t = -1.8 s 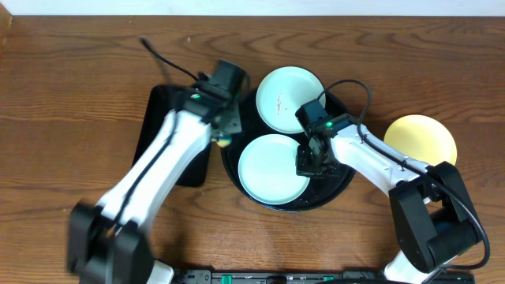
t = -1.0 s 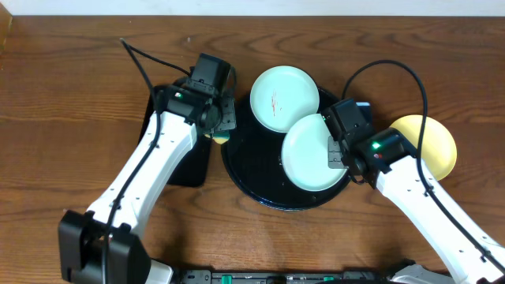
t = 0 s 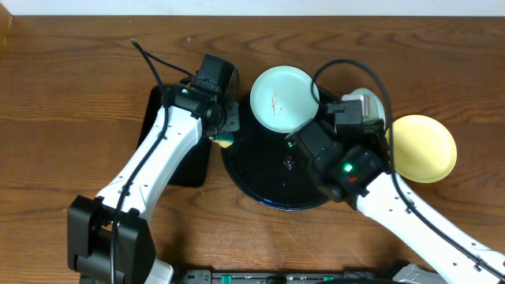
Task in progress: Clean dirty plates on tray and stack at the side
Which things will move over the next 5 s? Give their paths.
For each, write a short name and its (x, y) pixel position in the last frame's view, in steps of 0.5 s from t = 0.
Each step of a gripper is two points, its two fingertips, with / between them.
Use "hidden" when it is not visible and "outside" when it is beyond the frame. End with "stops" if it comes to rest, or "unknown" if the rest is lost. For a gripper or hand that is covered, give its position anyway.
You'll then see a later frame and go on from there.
mint green plate: (365, 123) (365, 115) (338, 145) (339, 147) (341, 150) (342, 151) (342, 151) (342, 151) (342, 157) (359, 152) (406, 152)
robot's right gripper: (381, 121)/(381, 121) (377, 114)/(377, 114) (368, 129)/(368, 129) (374, 143)/(374, 143) (369, 154)/(379, 158) (374, 161)/(385, 165) (376, 167)/(384, 170) (375, 167)/(381, 169) (375, 170)/(375, 170) (393, 162)/(393, 162) (439, 174)/(439, 174)

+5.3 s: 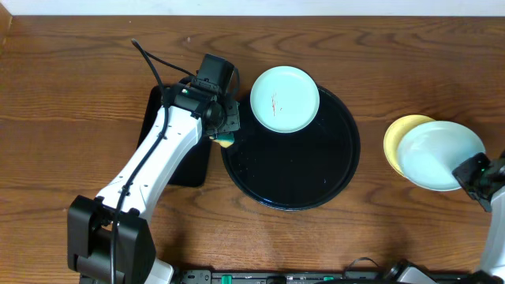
mint green plate: (441, 155) (426, 151) (421, 148) stops
mint green plate: (285, 99) (285, 99) (285, 99) (285, 99) (284, 101) (281, 111) (284, 124) (286, 137) (289, 148) stops
green and yellow sponge: (224, 129) (224, 129) (224, 129) (224, 129) (224, 129) (225, 129) (229, 130) (234, 131) (241, 132) (264, 142) (284, 152)
robot's left gripper: (224, 123)/(226, 123) (224, 123)/(226, 123) (224, 123)/(226, 123) (224, 123)/(226, 123) (224, 123)/(226, 122) (224, 123)/(226, 123) (224, 123)/(226, 122) (226, 122)/(228, 121) (242, 124)/(244, 124) (273, 142)/(275, 142) (293, 155)/(295, 155)
robot's right gripper: (468, 181)/(468, 181) (453, 178)/(456, 180) (428, 139)/(442, 150) (346, 79)/(370, 84) (304, 102)/(319, 102) (316, 118)/(316, 118) (323, 151)/(326, 151) (319, 141)/(325, 141) (321, 148)/(321, 148) stops

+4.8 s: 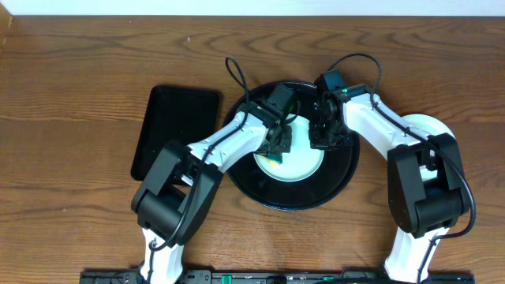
mint green plate: (289, 148) (288, 147) (285, 144) (285, 145) (284, 145) (284, 145) (284, 145) (282, 144) (280, 145) stops
green and yellow sponge: (277, 148) (291, 155) (284, 147) (282, 148) (280, 150) (279, 150) (280, 150) (279, 148) (277, 145) (259, 144) (230, 111)
robot's left gripper: (277, 148)/(279, 148) (296, 158)/(298, 158) (281, 144)/(283, 145) (297, 153)/(298, 153) (280, 147)/(282, 148) (280, 154)/(282, 154) (278, 147)/(280, 148) (283, 150)/(285, 150) (272, 145)/(274, 145) (265, 147)/(267, 147) (230, 110)/(232, 110)
robot's right gripper: (321, 148)/(321, 148) (321, 148)/(321, 148) (318, 147)/(318, 147) (318, 148)/(318, 148) (318, 148)/(318, 148) (316, 147)/(316, 147) (314, 146)/(314, 146) (314, 146)/(314, 146) (313, 149)/(313, 149) (311, 150)/(311, 150) (322, 137)/(322, 137)

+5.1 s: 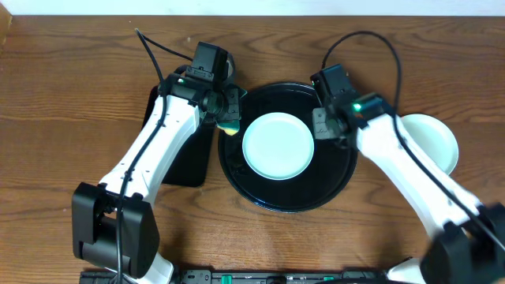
mint green plate: (278, 146) (278, 146) (278, 146) (278, 145) (286, 134) (317, 121) (331, 113) (339, 106) (348, 97) (340, 108) (338, 123)
robot's right gripper: (334, 122)/(334, 122) (324, 125)/(328, 124) (310, 145)/(310, 145) (311, 143)/(311, 143) (319, 135)/(319, 135) (349, 119)/(349, 119) (370, 111)/(370, 111) (373, 108)/(373, 108) (375, 100)/(375, 100) (375, 100)/(375, 100) (372, 120)/(372, 120)

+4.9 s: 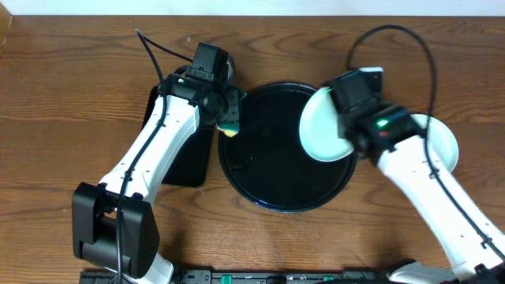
mint green plate: (330, 123) (361, 123) (425, 143) (425, 148) stops
green and yellow sponge: (230, 114) (230, 114) (230, 114) (230, 114) (222, 117) (184, 118) (180, 133) stops
robot's left gripper: (231, 112)/(233, 112) (231, 112)/(233, 112) (231, 112)/(233, 112) (231, 112)/(233, 112) (227, 115)/(229, 115) (178, 114)/(181, 114) (182, 132)/(184, 132) (169, 134)/(196, 137) (156, 107)/(190, 106) stops
robot's right gripper: (369, 113)/(369, 113) (402, 126)/(402, 126) (463, 163)/(463, 163) (457, 172)/(457, 172) (439, 151)/(456, 171) (405, 116)/(431, 130) (379, 119)/(407, 128) (377, 120)/(407, 129) (381, 112)/(418, 123) (399, 115)/(446, 126) (400, 124)/(449, 130)

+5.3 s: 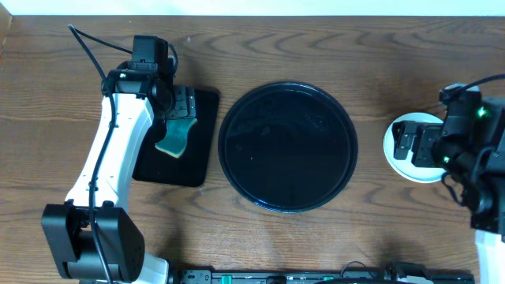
robot's left gripper: (156, 108)/(190, 106) (156, 108)/(190, 106) (156, 108)/(190, 106) (156, 108)/(190, 106) (156, 108)/(190, 106) (132, 90)/(172, 88) (127, 134)/(168, 136) (140, 159)/(178, 163) stops
robot's right gripper: (395, 126)/(443, 129) (378, 138)/(425, 133) (366, 161)/(409, 155) (364, 164)/(407, 159) stops

